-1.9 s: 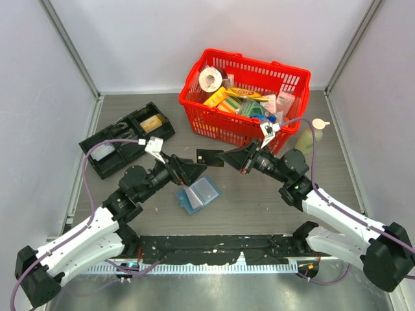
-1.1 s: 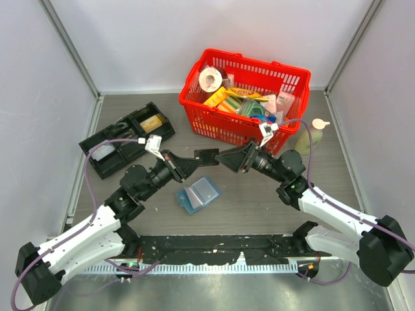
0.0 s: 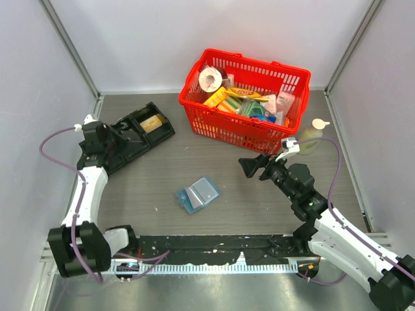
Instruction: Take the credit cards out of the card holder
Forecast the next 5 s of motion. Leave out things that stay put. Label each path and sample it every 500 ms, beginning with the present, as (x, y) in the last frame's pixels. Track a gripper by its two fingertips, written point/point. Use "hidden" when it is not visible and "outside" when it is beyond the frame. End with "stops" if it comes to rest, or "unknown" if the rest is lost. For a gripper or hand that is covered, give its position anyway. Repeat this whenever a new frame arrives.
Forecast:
robot's left gripper: (130, 138)/(130, 137) (125, 132)/(125, 132) (123, 131)/(126, 126) (105, 126)/(120, 113) (167, 151)/(183, 146) (204, 185)/(211, 184) (186, 202)/(188, 201) (187, 202)/(188, 202) stops
robot's right gripper: (241, 159)/(257, 157) (241, 161)/(258, 158) (241, 162)/(259, 159) (238, 165)/(256, 161) (229, 175)/(244, 170) (220, 183)/(232, 179) (207, 192)/(216, 188) stops

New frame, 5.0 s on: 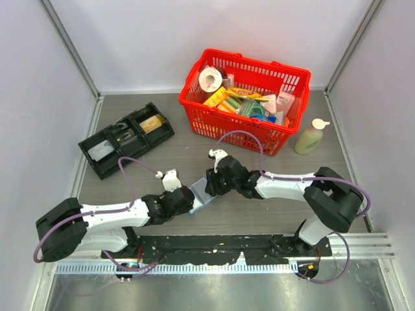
robot's left gripper: (189, 202)/(189, 202) (190, 202)/(190, 202) (190, 202)/(190, 202) (189, 201)/(192, 200) (181, 192)/(191, 187) (184, 187)/(191, 184) (190, 194)/(194, 192) (189, 196)/(193, 193) (192, 195)/(194, 193) stops
robot's right gripper: (206, 191)/(213, 187) (206, 193)/(211, 191) (202, 193)/(208, 190) (200, 194)/(205, 190) (199, 195)/(205, 191) (196, 195)/(202, 191) (205, 194)/(208, 192) stops

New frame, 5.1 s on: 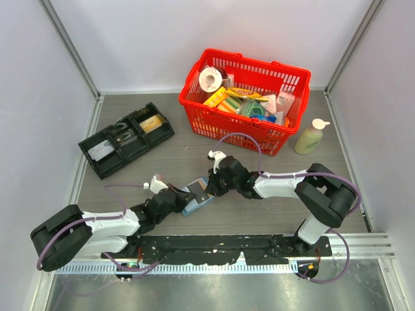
black credit card: (198, 192) (198, 192) (198, 193) (197, 194) (197, 193) (198, 193) (198, 193) (198, 193) (195, 194) (189, 195) (189, 191)
robot's left gripper: (194, 194)/(194, 194) (194, 195)/(194, 195) (192, 197)/(192, 196) (192, 199)/(193, 197) (193, 198)/(194, 197) (195, 196)/(195, 196) (195, 197)/(196, 196) (198, 195)/(198, 195) (194, 195)/(194, 195) (185, 200)/(185, 200) (183, 194)/(183, 194)
robot's right gripper: (206, 191)/(207, 191) (203, 191)/(205, 190) (203, 191)/(204, 190) (203, 192)/(205, 191) (204, 191)/(205, 191) (204, 191)/(206, 191) (204, 191)/(206, 191) (204, 191)/(206, 191) (204, 190)/(206, 190) (205, 190)/(207, 189) (207, 187)/(214, 185)

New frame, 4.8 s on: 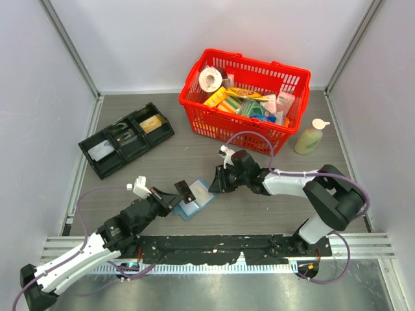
black credit card: (185, 192) (198, 188) (209, 189) (213, 192) (215, 178) (217, 160) (218, 158) (210, 156) hidden hidden hidden
robot's left gripper: (182, 196)/(182, 196) (194, 193)/(194, 193) (206, 190)/(206, 190) (208, 195)/(208, 195) (191, 164)/(207, 179) (196, 162)/(211, 166) (208, 160)/(212, 161) (204, 157)/(204, 157) (149, 141)/(149, 141) (128, 130)/(128, 130) (120, 122)/(120, 122)
robot's right gripper: (209, 190)/(213, 189) (205, 184)/(213, 175) (217, 188)/(219, 172) (220, 190)/(220, 190) (223, 173)/(223, 172) (226, 159)/(226, 159) (227, 158)/(227, 158) (227, 160)/(228, 158) (228, 167)/(235, 164) (228, 171)/(237, 166) (227, 174)/(236, 167)

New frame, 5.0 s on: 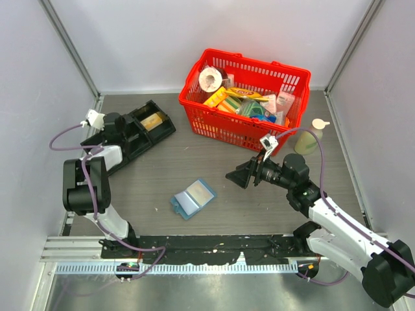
robot's left gripper: (120, 122)/(120, 122) (118, 127)/(119, 127) (124, 130)/(125, 129) (117, 133)/(126, 121) (127, 124)/(142, 112) (178, 166)/(189, 162) (182, 194)/(189, 192) (179, 204)/(183, 203) stops
robot's right gripper: (227, 175)/(236, 167) (226, 175)/(236, 168) (226, 175)/(236, 168) (227, 176)/(236, 169) (227, 178)/(237, 171) (216, 192)/(225, 187) (205, 193)/(213, 188) (203, 196)/(208, 193) stops

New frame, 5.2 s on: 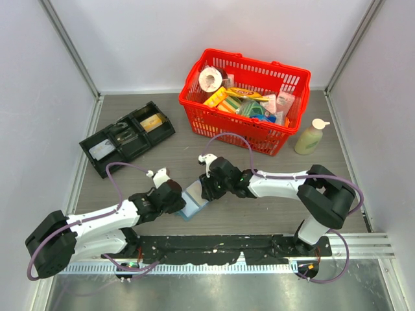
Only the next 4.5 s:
robot's left gripper: (182, 203)/(185, 202) (183, 203)/(186, 202) (184, 203)/(186, 202) (174, 199)/(177, 197) (173, 195)/(177, 193) (188, 195)/(191, 193) (188, 198)/(192, 195) (189, 198)/(193, 195) stops
robot's right gripper: (203, 197)/(208, 193) (201, 199)/(206, 195) (198, 201)/(203, 197) (190, 207)/(196, 201) (189, 212)/(195, 205) (202, 189)/(206, 187) (203, 193)/(206, 191) stops

